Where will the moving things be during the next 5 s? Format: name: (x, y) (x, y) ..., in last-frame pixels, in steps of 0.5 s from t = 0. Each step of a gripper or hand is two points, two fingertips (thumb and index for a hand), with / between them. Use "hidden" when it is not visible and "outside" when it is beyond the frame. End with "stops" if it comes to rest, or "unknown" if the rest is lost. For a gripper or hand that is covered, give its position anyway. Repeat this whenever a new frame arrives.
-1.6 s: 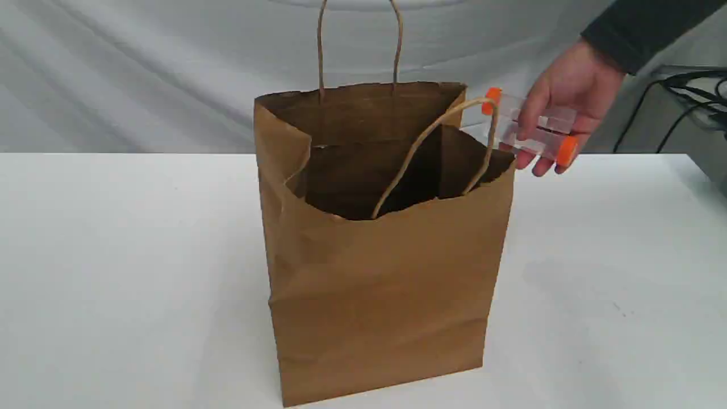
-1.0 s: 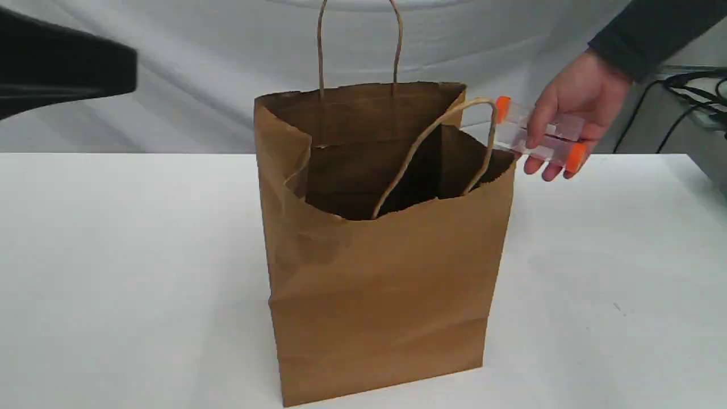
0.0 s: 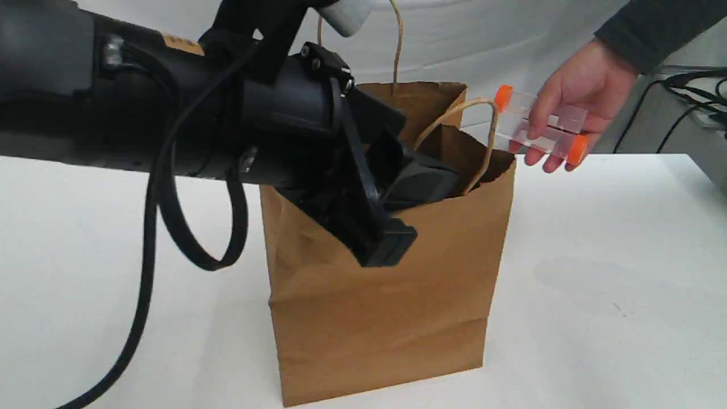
brown paper bag: (383, 241) (382, 241) (381, 242) (383, 247) (383, 247) (383, 247) (383, 247) (383, 246) (374, 245) (352, 245) (330, 244)
clear tube with orange cap: (541, 109) (538, 109) (535, 110) (535, 112) (534, 110) (536, 107) (537, 103) (538, 97) (532, 83) (518, 65) (504, 48)
clear tube with orange cap: (544, 139) (542, 139) (540, 139) (541, 140) (540, 138) (541, 137) (543, 134) (545, 126) (544, 118) hidden hidden
left gripper: (453, 182)/(402, 123) (444, 196)/(413, 162) (436, 212)/(423, 199) (433, 230)/(424, 220) (434, 228)/(425, 218) (434, 228)/(425, 218) (434, 228)/(425, 218) (436, 225)/(426, 215) (432, 202)/(423, 192) (421, 151)/(413, 141) (410, 99)/(403, 90)
right gripper: outside outside outside outside outside (498, 81)/(491, 68) (463, 93)/(454, 80) (444, 100)/(435, 86) (431, 103)/(421, 89) (431, 118)/(421, 106) (431, 134)/(421, 122)
human hand: (533, 136)/(512, 148) (530, 136)/(509, 148) (527, 136)/(507, 149) (528, 139)/(508, 152) (527, 137)/(507, 149) (528, 134)/(508, 146) (530, 130)/(509, 143) (530, 122)/(510, 135) (528, 114)/(508, 127) outside outside

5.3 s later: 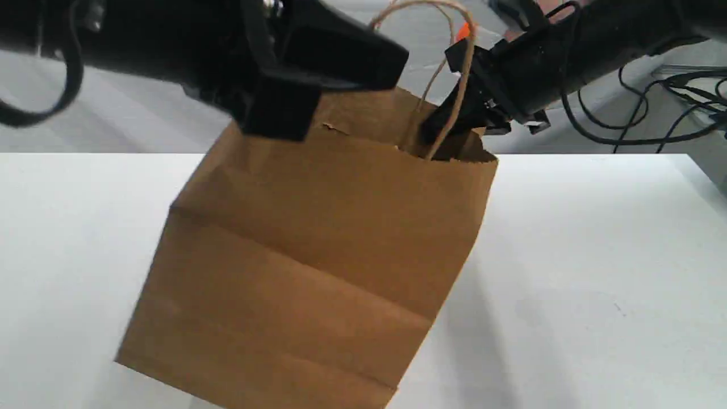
brown paper bag: (317, 244) (284, 233) (286, 235) (289, 236) (337, 194) (369, 173) (375, 196) (375, 216) (367, 230) stops
clear tube with orange cap: (495, 38) hidden (389, 27) hidden hidden hidden hidden hidden hidden hidden hidden
left gripper: (403, 68)/(398, 59) (402, 16)/(396, 7) (402, 16)/(396, 7) (402, 17)/(396, 8) (394, 53)/(389, 43) (387, 80)/(381, 70) (368, 107)/(362, 97) (356, 122)/(350, 112) (353, 122)/(347, 111) (375, 138)/(369, 127) (355, 127)/(349, 116)
right gripper: (431, 143)/(421, 132) (433, 137)/(424, 126) (434, 139)/(425, 127) (434, 140)/(425, 128) (444, 90)/(435, 78) (448, 61)/(440, 49) (446, 85)/(438, 72) (444, 105)/(436, 92) (441, 119)/(433, 106) stops
human hand: outside (452, 6)/(433, 1) (413, 86)/(352, 67) outside outside outside outside outside outside outside (686, 195)/(682, 211)

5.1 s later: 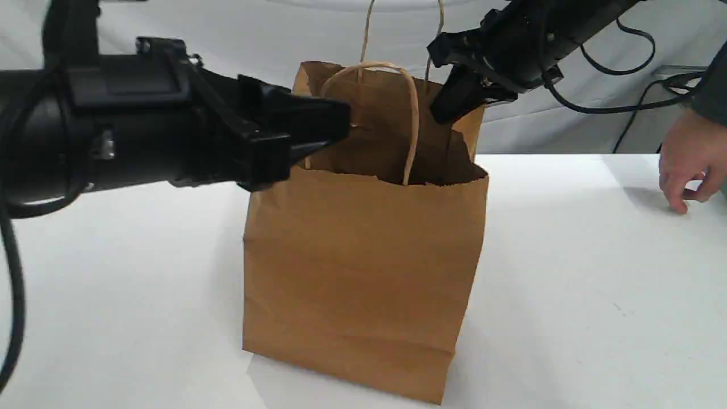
left gripper: (349, 123)/(343, 112) (206, 36)/(198, 22) (159, 108)/(138, 90) (158, 117)/(136, 99) (142, 95)/(119, 81) (118, 68)/(93, 55) stops
right gripper: (441, 120)/(433, 108) (438, 120)/(429, 108) (440, 102)/(427, 92) (515, 17)/(486, 16) (602, 13)/(584, 9) outside outside outside outside outside outside
human hand: (686, 195)/(682, 211) outside (658, 143)/(646, 159) outside (636, 130)/(627, 141) outside (628, 118)/(618, 131) (647, 134)/(636, 148) outside (684, 139)/(672, 148) outside

